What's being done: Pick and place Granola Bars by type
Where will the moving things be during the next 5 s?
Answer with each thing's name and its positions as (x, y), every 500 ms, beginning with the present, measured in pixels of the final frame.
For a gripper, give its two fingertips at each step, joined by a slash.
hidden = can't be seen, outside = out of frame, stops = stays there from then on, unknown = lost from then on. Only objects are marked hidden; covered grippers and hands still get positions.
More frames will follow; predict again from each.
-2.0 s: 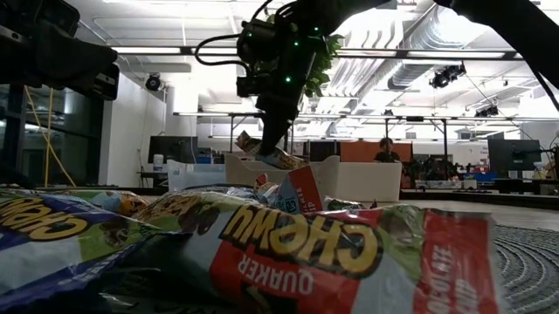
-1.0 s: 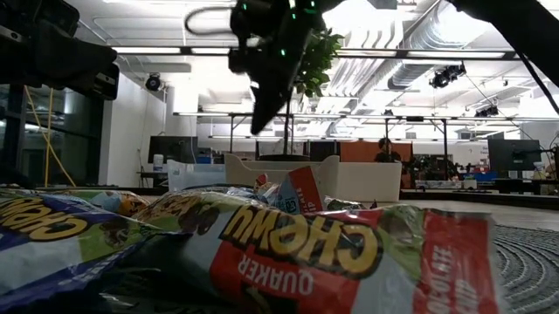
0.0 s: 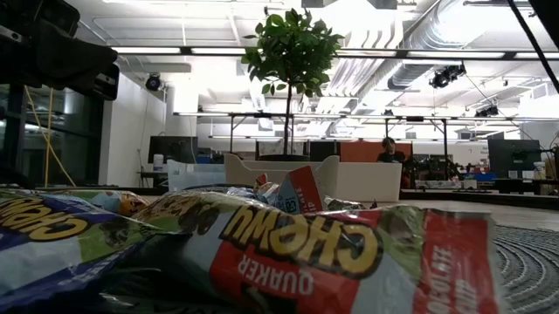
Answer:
robot's left gripper: (109, 56)/(109, 56) (109, 55)/(109, 55) (109, 55)/(109, 55) (109, 55)/(109, 55) (109, 55)/(109, 55) (109, 55)/(109, 55) (109, 55)/(109, 55) (109, 53)/(109, 53) (110, 48)/(110, 48) (121, 54)/(121, 54) (124, 56)/(124, 56)
robot's right gripper: outside outside outside outside (365, 106)/(380, 109) (329, 153)/(364, 156) (294, 155)/(329, 160) (292, 196)/(332, 204) (291, 196)/(331, 203) (289, 202)/(329, 209) (286, 203)/(325, 209)

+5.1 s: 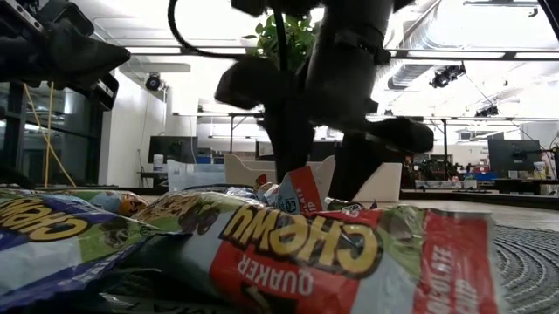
dark blue granola bar: (341, 207) hidden hidden (319, 161) (278, 51) hidden hidden hidden hidden hidden hidden
robot's left gripper: (124, 56)/(124, 56) (124, 57)/(124, 57) (124, 57)/(124, 57) (124, 56)/(124, 56) (128, 1)/(128, 1) outside outside outside outside outside outside
robot's right gripper: (285, 215)/(325, 221) (276, 235)/(317, 245) (291, 220)/(309, 225) (283, 169)/(289, 172) outside/(217, 6) outside outside outside outside outside outside

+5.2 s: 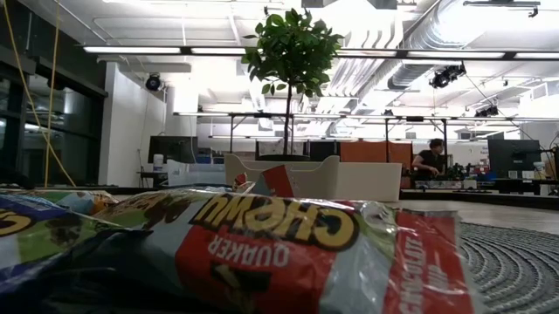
dark blue granola bar: hidden hidden hidden hidden hidden (207, 101) (205, 115) (202, 132) (202, 155) (204, 164) hidden
robot's left gripper: outside outside outside outside outside (208, 91)/(210, 89) (202, 127)/(203, 127) (194, 134)/(193, 135) (198, 158)/(197, 159) (199, 169)/(199, 170) (201, 168)/(198, 171)

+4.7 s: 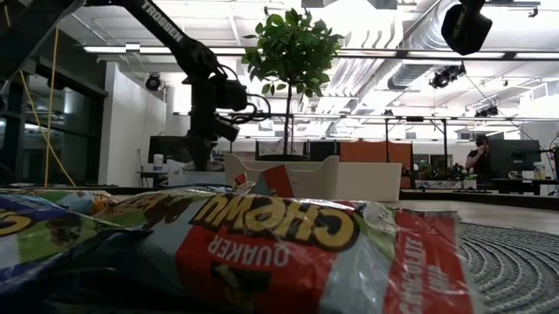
robot's left gripper: (201, 169)/(199, 170) (200, 167)/(196, 170) (200, 139)/(196, 143) (186, 102)/(186, 103) (160, 74)/(160, 72) (152, 64)/(153, 58) (165, 53)/(164, 45) (171, 37)/(167, 27) (168, 41)/(160, 33) (172, 61)/(163, 55) (191, 87)/(182, 80)
robot's right gripper: outside outside outside outside (426, 27)/(426, 27) (403, 45)/(403, 45) (400, 82)/(400, 82) (417, 119)/(417, 119) (436, 152)/(436, 152) (443, 171)/(443, 171) (442, 169)/(442, 169)

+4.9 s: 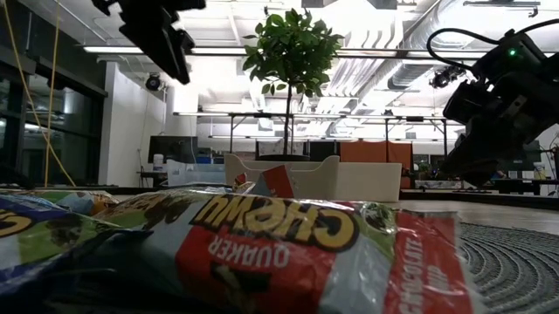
robot's left gripper: (184, 80)/(175, 75) (195, 108)/(187, 97) (192, 125)/(184, 118) (208, 168)/(202, 169) (230, 169)/(222, 169) (228, 194)/(217, 198) (220, 211)/(207, 216) (218, 212)/(212, 215) (216, 209)/(212, 211) (212, 209)/(211, 210) (236, 161)/(234, 161)

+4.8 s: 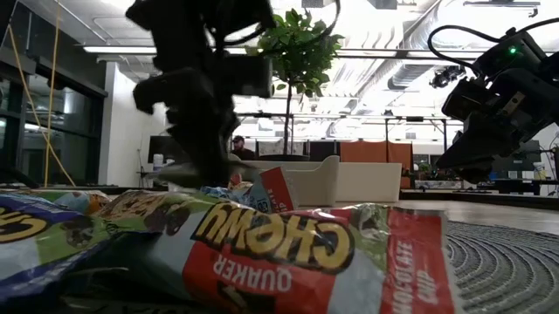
blue and green granola bar: (201, 174) hidden hidden hidden hidden hidden hidden hidden (195, 127) (196, 136) (199, 151)
robot's left gripper: (221, 187)/(219, 187) (280, 88)/(278, 84) outside outside outside outside (217, 5)/(218, 4) (202, 80)/(202, 80) (196, 121)/(196, 121) (200, 140)/(200, 140) (209, 156)/(208, 156)

